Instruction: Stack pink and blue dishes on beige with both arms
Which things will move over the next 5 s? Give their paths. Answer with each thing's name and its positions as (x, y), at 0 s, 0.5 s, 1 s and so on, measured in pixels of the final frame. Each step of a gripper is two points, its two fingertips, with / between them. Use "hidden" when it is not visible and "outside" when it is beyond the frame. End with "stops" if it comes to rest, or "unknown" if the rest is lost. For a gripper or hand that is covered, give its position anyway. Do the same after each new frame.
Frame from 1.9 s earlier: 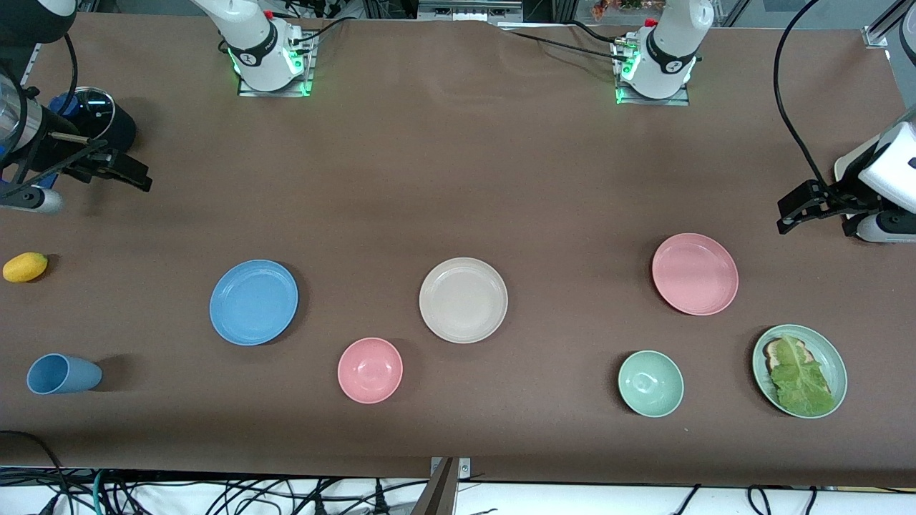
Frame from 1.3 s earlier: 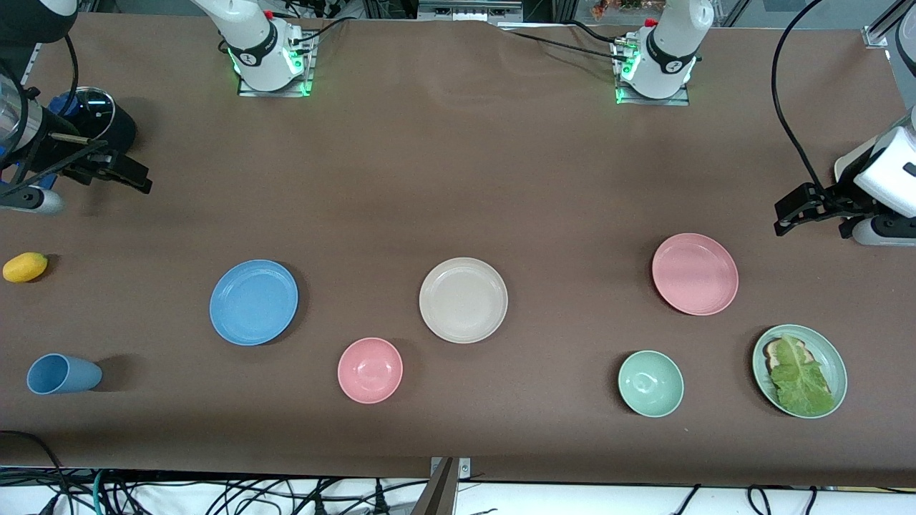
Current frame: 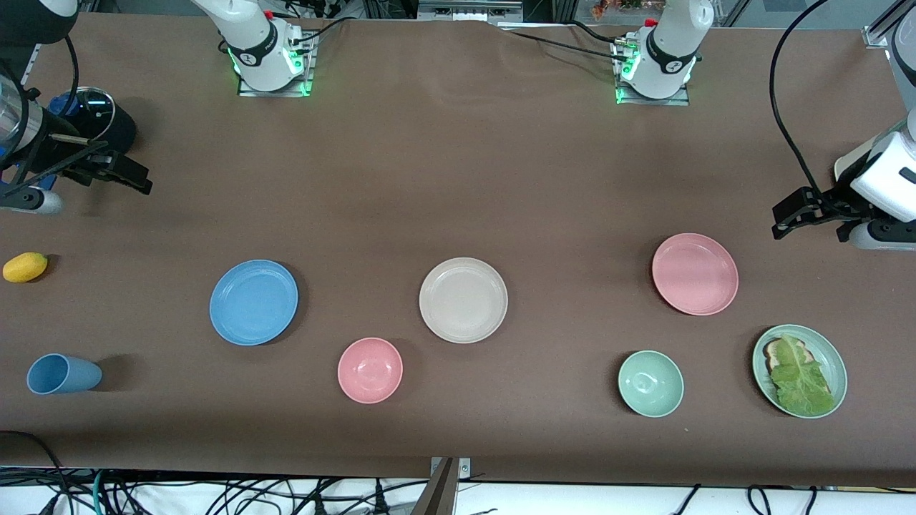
robot's left gripper: (777, 233)/(836, 235) (776, 233)/(836, 236) (776, 233)/(836, 236) (774, 234)/(834, 236) (774, 237)/(834, 239) (776, 242)/(835, 245) (776, 243)/(835, 245) (774, 245)/(833, 247) (773, 245)/(832, 247) (772, 246)/(831, 248) (749, 268)/(799, 268)
robot's right gripper: (92, 181)/(146, 189) (97, 186)/(150, 193) (97, 192)/(151, 198) (109, 203)/(162, 208) (114, 211)/(166, 215) (105, 239)/(157, 237) (141, 275)/(186, 273) (177, 287)/(216, 285) (193, 289)/(229, 290) (197, 296)/(232, 297) (198, 296)/(233, 297)

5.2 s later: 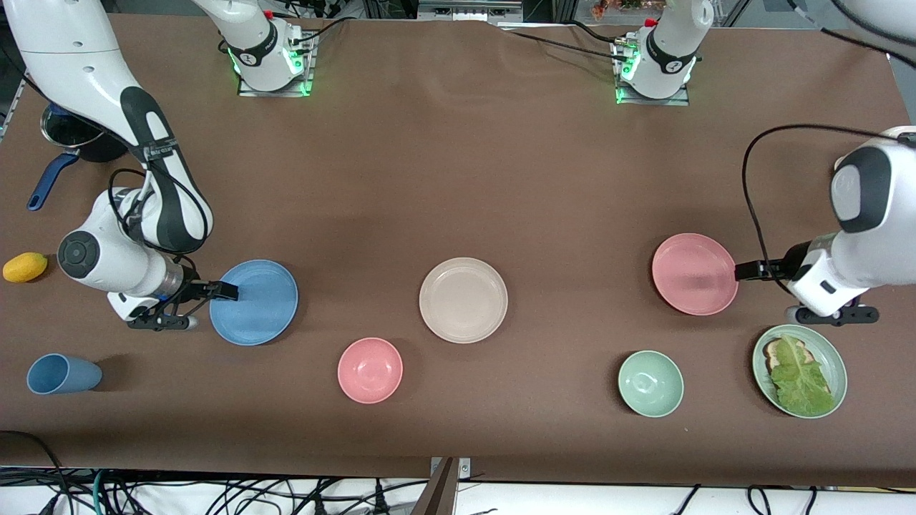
pink plate: (696, 273) (696, 273) (696, 273) (696, 273) (689, 277) (674, 284) (601, 278) (526, 278) (474, 290) (464, 299) (464, 299)
robot's left gripper: (738, 275)/(783, 274) (739, 284)/(779, 284) (724, 275)/(761, 277) (719, 273)/(743, 276) (728, 277)/(733, 277) (715, 281)/(718, 281) (659, 274)/(662, 273) (558, 265)/(560, 265) (508, 279)/(510, 279) (496, 288)/(519, 283) (547, 299)/(584, 286)
robot's right gripper: (198, 296)/(233, 297) (200, 298)/(234, 299) (204, 299)/(230, 299) (210, 299)/(227, 300) (211, 299)/(223, 300) (210, 299)/(221, 300) (212, 300)/(221, 300) (214, 301)/(216, 301) (214, 302)/(216, 302) (214, 301)/(217, 301) (202, 300)/(204, 300)

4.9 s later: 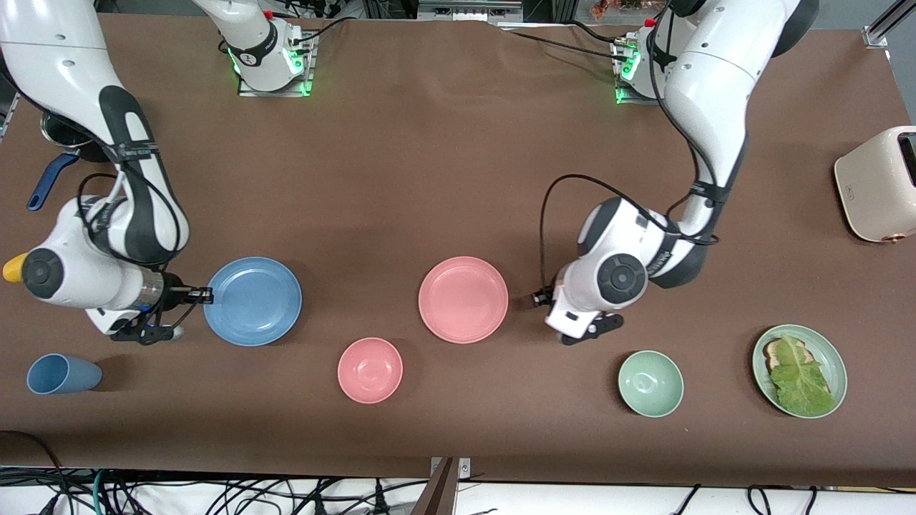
blue plate: (253, 300) (249, 290) (342, 290) (429, 296) (462, 300) stops
robot's left gripper: (533, 298)/(570, 285) (611, 316)/(649, 300) (669, 322)/(708, 308) (735, 290)/(780, 285) (773, 236)/(826, 234) (776, 204)/(832, 203) (784, 195)/(841, 194) (788, 202)/(845, 200) (797, 204)/(855, 203) stops
robot's right gripper: (206, 300)/(208, 300) (197, 289)/(200, 289) (296, 279)/(298, 279) (394, 281)/(396, 282) (423, 278)/(425, 279) (428, 278)/(430, 279) (410, 276)/(431, 287) (344, 287)/(384, 302) (236, 275)/(284, 288) (152, 230)/(206, 231) (145, 176)/(198, 174)

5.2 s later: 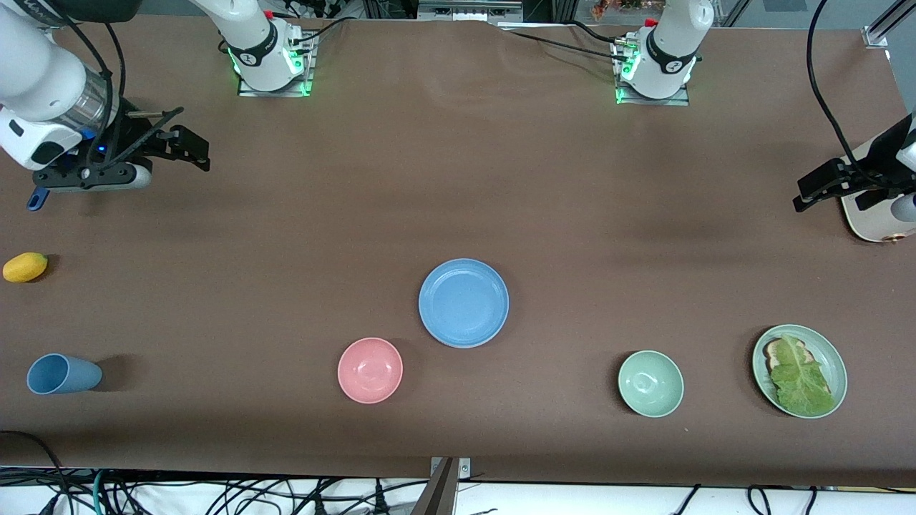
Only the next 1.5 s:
robot's right gripper: (151, 169)/(204, 167) (142, 170)/(195, 166) (132, 179)/(187, 175) (123, 185)/(179, 182)

